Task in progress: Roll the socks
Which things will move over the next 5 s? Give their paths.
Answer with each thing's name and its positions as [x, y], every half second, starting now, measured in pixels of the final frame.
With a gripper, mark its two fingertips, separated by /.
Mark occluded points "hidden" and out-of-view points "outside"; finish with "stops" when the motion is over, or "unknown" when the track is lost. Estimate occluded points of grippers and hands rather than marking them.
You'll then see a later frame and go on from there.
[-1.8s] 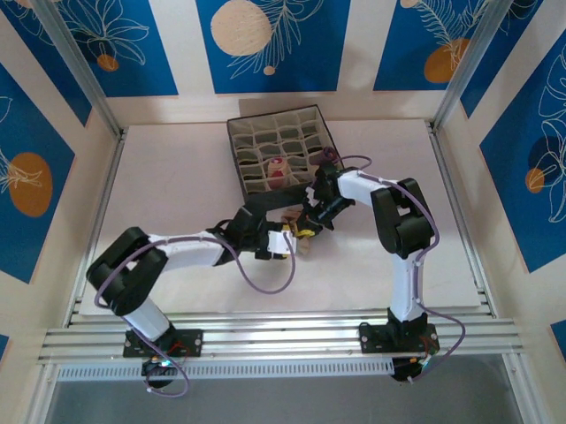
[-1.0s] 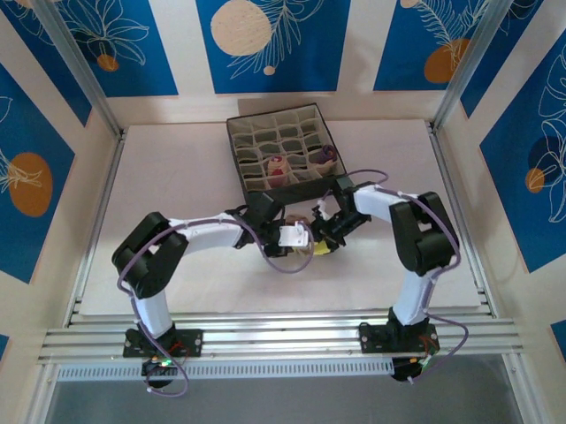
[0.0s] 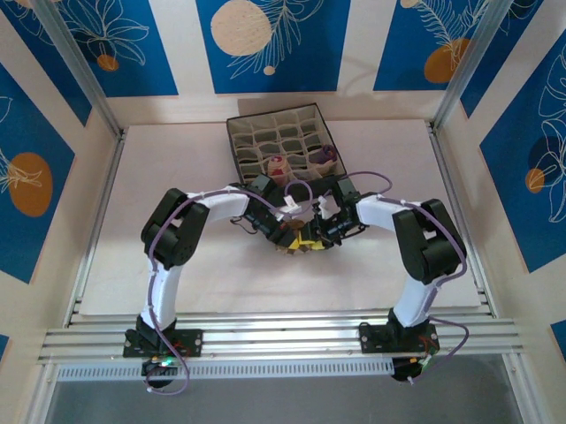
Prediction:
robot's left gripper: [297, 247]/[297, 247] [291, 240]/[293, 245] [288, 237]/[288, 250] [294, 242]/[294, 250] [296, 245]/[296, 245] [293, 245]/[293, 245] [286, 244]/[287, 247] [281, 241]/[283, 254] [289, 246]/[290, 261] [289, 244]/[289, 244] [284, 239]/[285, 239]
robot's right gripper: [300, 242]/[306, 245] [301, 244]/[302, 244] [303, 244]/[303, 244] [304, 245]/[304, 245] [306, 243]/[317, 248] [297, 244]/[307, 248] [295, 247]/[296, 247] [297, 249]/[298, 249] [298, 250]/[299, 250] [305, 238]/[316, 241] [300, 249]/[311, 235]

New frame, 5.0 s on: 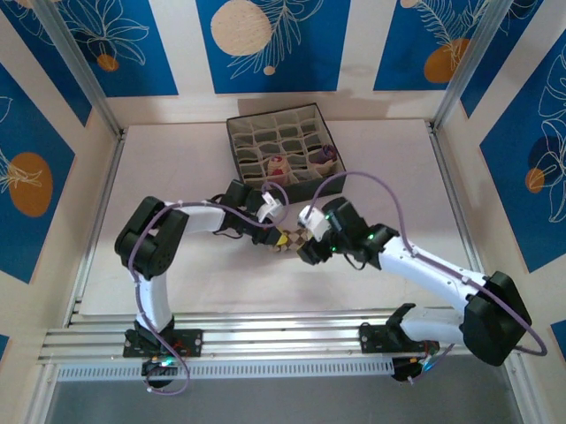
brown argyle sock: [290, 241] hidden hidden hidden hidden [283, 212] [278, 223] [279, 220] [286, 192] [293, 165] [298, 158]
robot's left gripper: [284, 239]/[285, 239] [283, 243]/[284, 243] [282, 243]/[282, 243] [277, 240]/[278, 240] [264, 194]/[269, 202] [262, 195]/[267, 225] [274, 209]/[271, 229] [273, 219]/[273, 219] [278, 169]/[278, 170] [296, 148]/[296, 148] [298, 157]/[298, 157]
robot's right gripper: [300, 249]/[312, 235] [290, 255]/[294, 235] [286, 255]/[286, 237] [282, 244]/[282, 242] [289, 235]/[291, 232] [286, 215]/[288, 212] [277, 227]/[277, 225] [278, 225]/[277, 219] [315, 166]/[325, 164] [332, 166]/[346, 168] [331, 175]/[343, 176]

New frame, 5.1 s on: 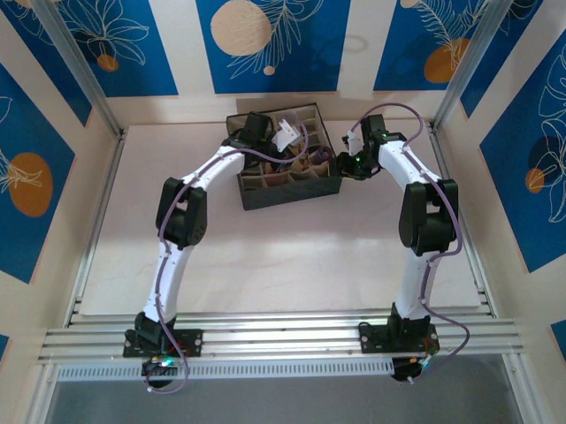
robot's left gripper: [297, 158]/[297, 158] [295, 156]/[295, 157] [289, 156]/[289, 156] [298, 167]/[298, 167] [293, 158]/[301, 171] [281, 120]/[293, 138] [229, 158]/[248, 174] [188, 198]/[217, 211] [167, 221]/[199, 226] [175, 202]/[205, 209] [176, 200]/[205, 205]
robot's right gripper: [331, 174]/[342, 176] [333, 174]/[343, 176] [333, 174]/[343, 176] [332, 175]/[342, 176] [331, 174]/[342, 176] [336, 160]/[350, 162] [359, 186]/[380, 188] [370, 214]/[400, 217] [365, 213]/[394, 214] [356, 203]/[383, 201] [356, 196]/[383, 194]

